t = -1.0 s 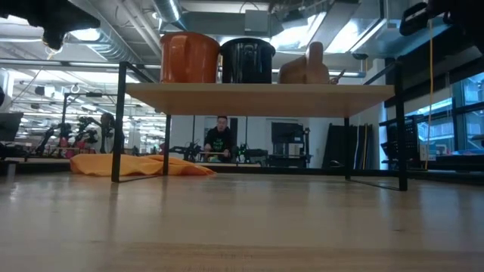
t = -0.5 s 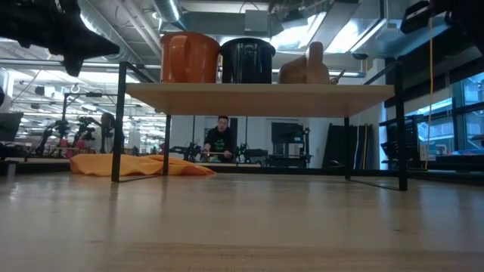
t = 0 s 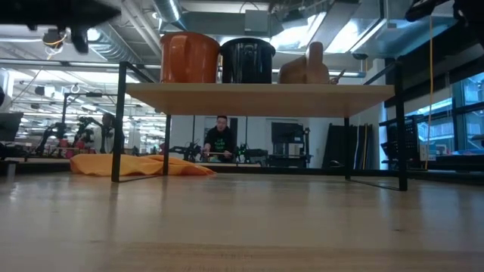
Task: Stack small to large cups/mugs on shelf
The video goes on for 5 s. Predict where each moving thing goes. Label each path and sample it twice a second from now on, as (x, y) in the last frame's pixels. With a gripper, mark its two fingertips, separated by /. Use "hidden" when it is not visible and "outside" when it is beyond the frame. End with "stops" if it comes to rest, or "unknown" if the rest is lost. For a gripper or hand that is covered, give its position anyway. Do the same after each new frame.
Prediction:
robot's left gripper: (122, 17)/(122, 17) outside outside (122, 10)/(122, 10) (135, 61)/(135, 61) stops
robot's right gripper: outside outside outside outside outside outside outside outside outside outside/(403, 5) (424, 20)/(412, 26)

